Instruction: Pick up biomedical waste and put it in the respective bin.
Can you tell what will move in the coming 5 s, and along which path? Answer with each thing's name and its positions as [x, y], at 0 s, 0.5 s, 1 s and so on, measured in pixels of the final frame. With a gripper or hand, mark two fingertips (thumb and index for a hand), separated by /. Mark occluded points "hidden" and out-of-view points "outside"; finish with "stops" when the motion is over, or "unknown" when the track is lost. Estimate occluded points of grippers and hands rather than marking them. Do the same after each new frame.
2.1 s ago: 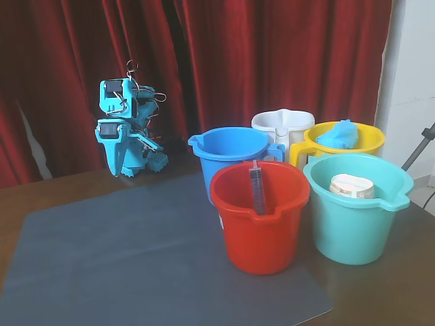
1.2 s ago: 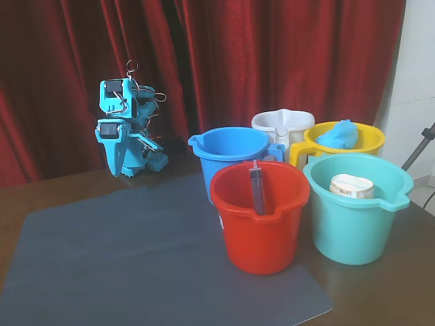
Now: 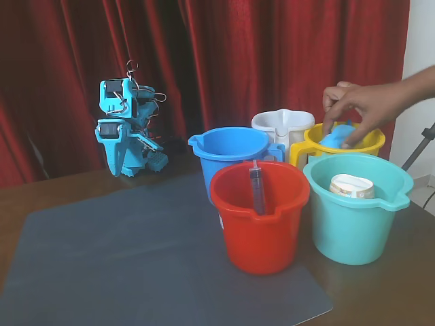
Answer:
crumpled blue cloth bundle: [339, 140] [362, 79] [279, 56] [211, 138] [143, 221] [128, 239] stops
human hand: [344, 146]/[325, 134] [369, 62]/[374, 76] [285, 45]/[275, 74] [215, 132]/[204, 140] [144, 219]/[132, 206] [138, 216]/[127, 202] [166, 149]/[158, 141] outside outside outside outside
gripper: [117, 176]/[117, 176] [117, 176]/[117, 176] [117, 176]/[117, 176] [117, 176]/[117, 176] [117, 176]/[117, 176] [117, 176]/[117, 176] [107, 174]/[107, 174] [125, 152]/[117, 142] [115, 152]/[110, 153] [119, 199]/[114, 215] [122, 203]/[123, 225]

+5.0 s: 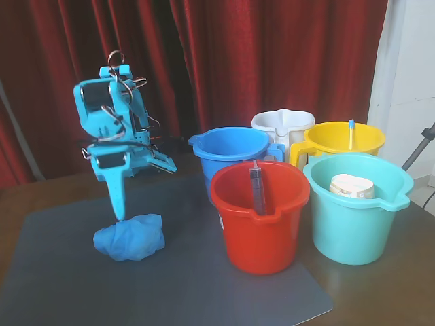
crumpled blue cloth bundle: [130, 238] [130, 238] [130, 238] [130, 238] [130, 238] [131, 238] [133, 236] [128, 242] [126, 197] [186, 106] [282, 70]
gripper: [122, 203]/[123, 225] [130, 202]/[135, 232] [153, 220]/[154, 247] [152, 235]/[153, 265] [139, 204]/[137, 233] [140, 227]/[138, 256] [130, 234]/[128, 246] [129, 257]/[128, 258] [119, 219]/[117, 219] [201, 115]/[199, 115] [304, 76]/[303, 77]

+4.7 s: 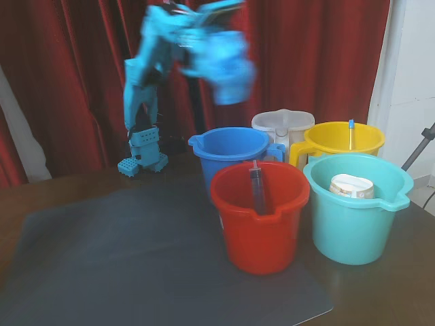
crumpled blue cloth bundle: [226, 67] [319, 71] [334, 71] [338, 71] [369, 121] [351, 139] stops
gripper: [244, 88]/[242, 89] [331, 80]/[330, 81] [352, 76]/[352, 77] [353, 76]/[352, 77] [354, 76]/[351, 87] [354, 76]/[351, 87] [280, 77]/[276, 78] [147, 2]/outside [130, 137]/[129, 137] [131, 169]/[131, 169] [132, 174]/[132, 174]

